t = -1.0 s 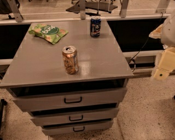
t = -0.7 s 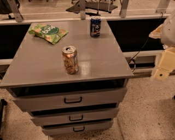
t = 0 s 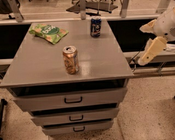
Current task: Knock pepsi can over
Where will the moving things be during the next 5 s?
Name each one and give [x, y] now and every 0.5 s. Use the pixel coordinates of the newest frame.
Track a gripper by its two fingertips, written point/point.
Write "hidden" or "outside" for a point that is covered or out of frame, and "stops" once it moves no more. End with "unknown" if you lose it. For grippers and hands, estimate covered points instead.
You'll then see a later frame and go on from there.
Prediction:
blue Pepsi can: [95, 27] [95, 27] [95, 27] [95, 27] [95, 27] [95, 27] [95, 27] [95, 27] [95, 27] [90, 30] [84, 32]
robot gripper: [141, 63]/[140, 60] [129, 53]/[129, 50] [118, 42]/[117, 40] [113, 40]/[112, 38] [108, 39]/[107, 37] [100, 34]/[100, 32] [93, 29]/[93, 28] [89, 30]/[89, 28] [85, 32]/[86, 30] [81, 31]/[81, 29] [77, 30]/[77, 28]

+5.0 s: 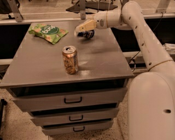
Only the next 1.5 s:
blue Pepsi can: [84, 32] [80, 37] [81, 39] [81, 39]
robot gripper: [77, 30]/[77, 28] [75, 28]/[76, 26] [85, 28]/[85, 26] [94, 29]/[94, 28]

